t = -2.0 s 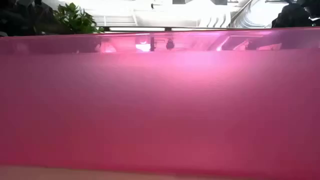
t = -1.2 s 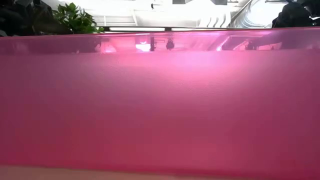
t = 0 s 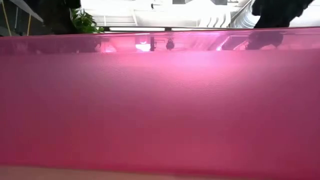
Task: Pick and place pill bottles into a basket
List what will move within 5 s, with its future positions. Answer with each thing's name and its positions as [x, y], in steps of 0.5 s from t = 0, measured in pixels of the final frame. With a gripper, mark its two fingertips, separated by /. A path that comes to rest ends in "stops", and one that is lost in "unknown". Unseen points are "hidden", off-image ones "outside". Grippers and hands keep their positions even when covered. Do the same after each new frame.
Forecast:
robot's left gripper: [85, 42]/[84, 36] [85, 53]/[84, 50] [85, 53]/[84, 50] [85, 53]/[85, 49] stops
robot's right gripper: [247, 41]/[248, 51] [230, 46]/[234, 53] [223, 65]/[227, 71] [217, 71]/[221, 79] [197, 53]/[199, 68] [182, 63]/[186, 79] [163, 61]/[167, 79] [161, 69]/[167, 82] [154, 66]/[161, 78] [162, 77]/[172, 87] [159, 71]/[171, 88]

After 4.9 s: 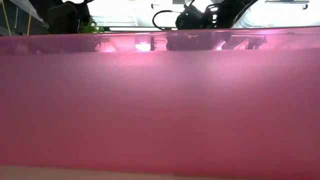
robot's right gripper: [160, 73]/[172, 89] [157, 72]/[171, 87] [154, 90]/[171, 101] [150, 97]/[167, 108] [150, 96]/[164, 106] [150, 96]/[163, 105] [151, 97]/[162, 104] [152, 97]/[161, 103] [145, 86]/[154, 92] [135, 41]/[143, 50] outside

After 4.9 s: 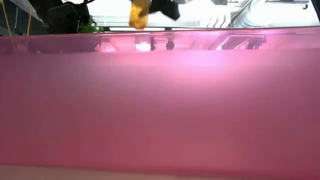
amber pill bottle: [139, 12] [155, 0] [174, 4] [179, 37] [181, 48] [187, 28] [192, 9] [193, 2] [188, 11] [180, 48] [196, 65]
robot's left gripper: [83, 54]/[85, 48] [83, 54]/[84, 47] [83, 54]/[84, 47] [83, 54]/[84, 47] [81, 56]/[82, 49] [78, 57]/[79, 51] [78, 57]/[79, 51] [77, 57]/[79, 51] [77, 58]/[79, 51] [77, 58]/[79, 51] [79, 57]/[82, 49]
robot's right gripper: outside/[138, 11] outside outside [150, 33]/[166, 51] [167, 60]/[179, 65] [168, 7]/[181, 19] outside outside outside [164, 44]/[183, 61] [170, 44]/[187, 64]

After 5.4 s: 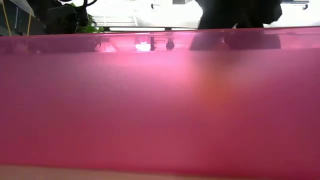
amber pill bottle: [216, 81] [220, 90] [220, 99] [219, 107] [222, 116] [224, 118] stops
pink translucent basket: [160, 102] [160, 102] [160, 102] [160, 102] [162, 102] [166, 102] stops
robot's left gripper: [79, 56]/[82, 49] [79, 56]/[82, 49] [79, 56]/[82, 49] [79, 57]/[82, 50] [79, 57]/[82, 50] [79, 57]/[82, 50] [79, 57]/[82, 50] [79, 57]/[82, 50] [78, 57]/[81, 50] [79, 56]/[83, 50] [84, 54]/[88, 46]
robot's right gripper: [190, 63]/[205, 78] [191, 75]/[204, 86] [188, 78]/[202, 88] [186, 84]/[200, 93] [189, 94]/[203, 102] [191, 95]/[207, 105] [190, 88]/[207, 101] [190, 38]/[204, 48] [193, 7]/[205, 11] outside/[226, 1] [211, 3]/[218, 21]

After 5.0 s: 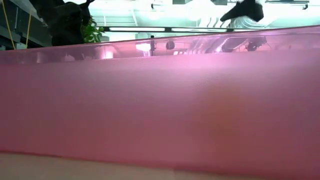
robot's left gripper: [84, 54]/[88, 46] [87, 52]/[91, 44] [94, 48]/[99, 41] [99, 65]/[97, 67] [107, 71]/[108, 67] [113, 73]/[112, 67] [114, 75]/[113, 68] [119, 82]/[118, 76] [118, 88]/[117, 84] [118, 92]/[117, 89] [120, 92]/[119, 89]
robot's right gripper: [211, 3]/[218, 21] [220, 30]/[225, 48] [236, 29]/[239, 48] [239, 28]/[241, 47] [241, 26]/[242, 47] [241, 28]/[242, 48] [241, 29]/[243, 49] [241, 29]/[244, 49] [243, 31]/[245, 51] stops

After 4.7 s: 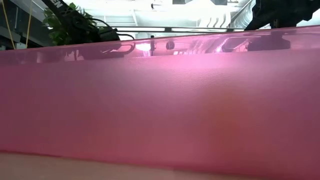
white pill bottle: hidden hidden hidden hidden hidden hidden [135, 51] [140, 31] [149, 10] [153, 17] [165, 21]
robot's left gripper: [120, 91]/[120, 88] [119, 92]/[119, 89] [119, 94]/[118, 92] [119, 97]/[119, 94] [120, 95]/[121, 93] [132, 74]/[133, 71] [135, 49]/[134, 42] [139, 28]/[137, 14] outside [149, 16]/outside [171, 5]/outside
robot's right gripper: [244, 33]/[246, 52] [244, 33]/[246, 52] [244, 33]/[246, 52] [245, 35]/[247, 53] [245, 35]/[247, 54] [245, 35]/[247, 54] [245, 35]/[247, 54] [246, 35]/[247, 53] [249, 35]/[247, 53] [248, 33]/[248, 52] [242, 23]/[242, 45]

